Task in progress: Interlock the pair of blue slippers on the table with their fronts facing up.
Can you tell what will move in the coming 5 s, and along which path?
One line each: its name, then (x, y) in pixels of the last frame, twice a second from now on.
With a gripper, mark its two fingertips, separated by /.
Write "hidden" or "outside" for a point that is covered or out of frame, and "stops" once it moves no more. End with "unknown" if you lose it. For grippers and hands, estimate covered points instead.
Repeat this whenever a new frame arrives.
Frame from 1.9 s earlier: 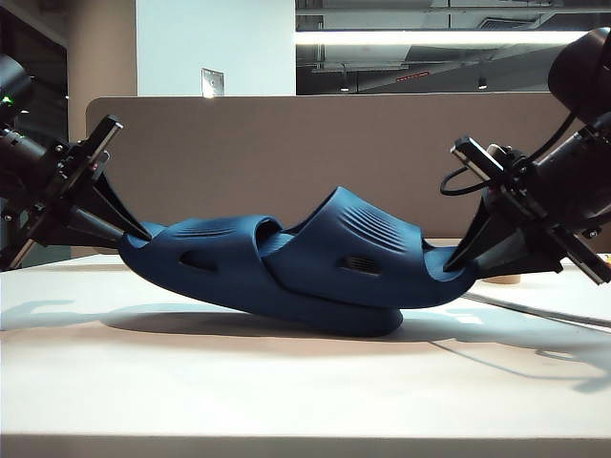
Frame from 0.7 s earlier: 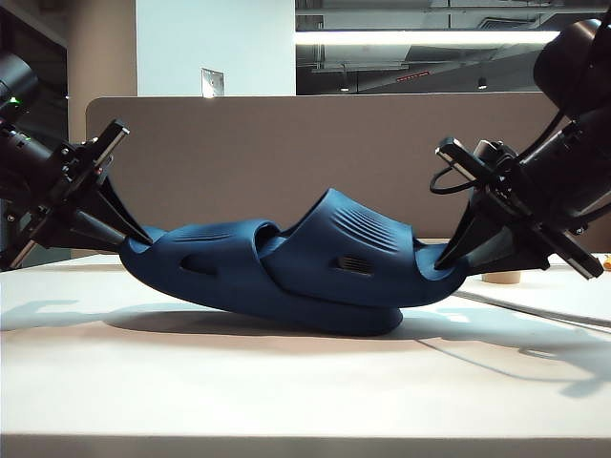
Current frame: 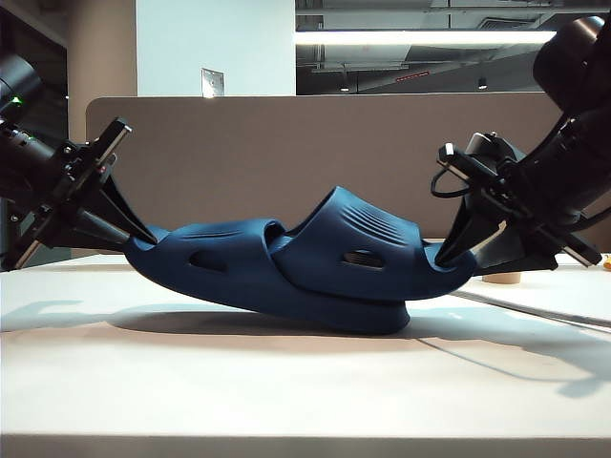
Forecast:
blue slipper: (263, 280) (276, 279) (286, 280) (278, 285) (264, 291) (252, 296) (245, 299) stops
blue slipper: (349, 252) (366, 247) (382, 244) (372, 249) (354, 253) (336, 256) (326, 257) stops
robot's left gripper: (161, 247)/(165, 241) (163, 251)/(168, 245) (167, 254)/(171, 248) (162, 259)/(167, 254) (144, 273)/(149, 269) (128, 285)/(134, 281) (109, 296)/(135, 281) (105, 234)/(143, 212) outside outside outside
robot's right gripper: (426, 262)/(444, 273) (430, 258)/(460, 275) (450, 230)/(490, 254) (502, 226)/(537, 243) (504, 96)/(534, 116) (512, 80)/(542, 103) (507, 80)/(536, 106) (513, 37)/(540, 65) outside outside outside

